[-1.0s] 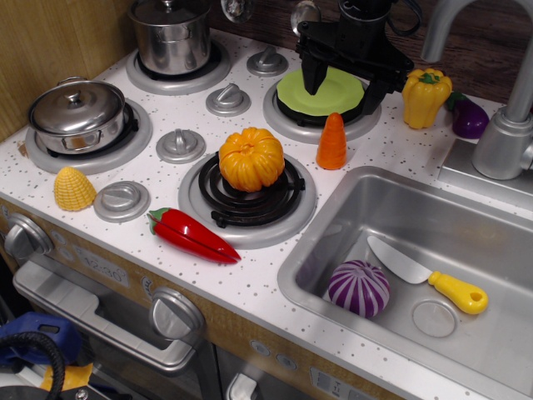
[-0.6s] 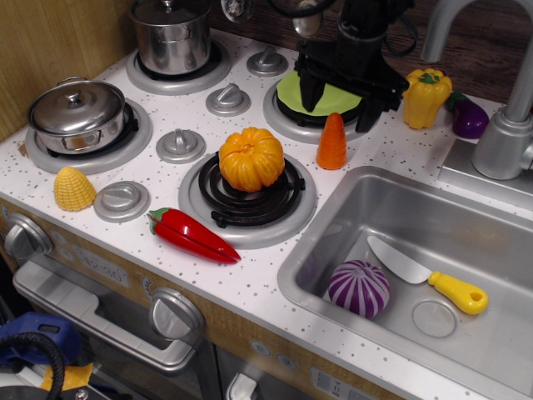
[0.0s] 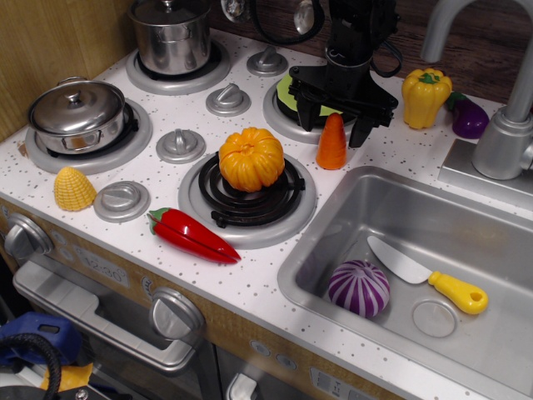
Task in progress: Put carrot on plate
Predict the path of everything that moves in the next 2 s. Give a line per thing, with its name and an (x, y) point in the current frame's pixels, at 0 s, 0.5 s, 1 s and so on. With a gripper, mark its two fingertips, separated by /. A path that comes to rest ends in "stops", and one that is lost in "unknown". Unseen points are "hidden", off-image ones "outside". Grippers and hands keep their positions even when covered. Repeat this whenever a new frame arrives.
orange toy carrot: (332, 143) (326, 131) (319, 112) (320, 80) (316, 62)
black robot gripper: (306, 130)/(355, 148) (309, 126)/(340, 137) (304, 106)/(332, 118) (304, 75)/(331, 87) (301, 57)/(326, 69)

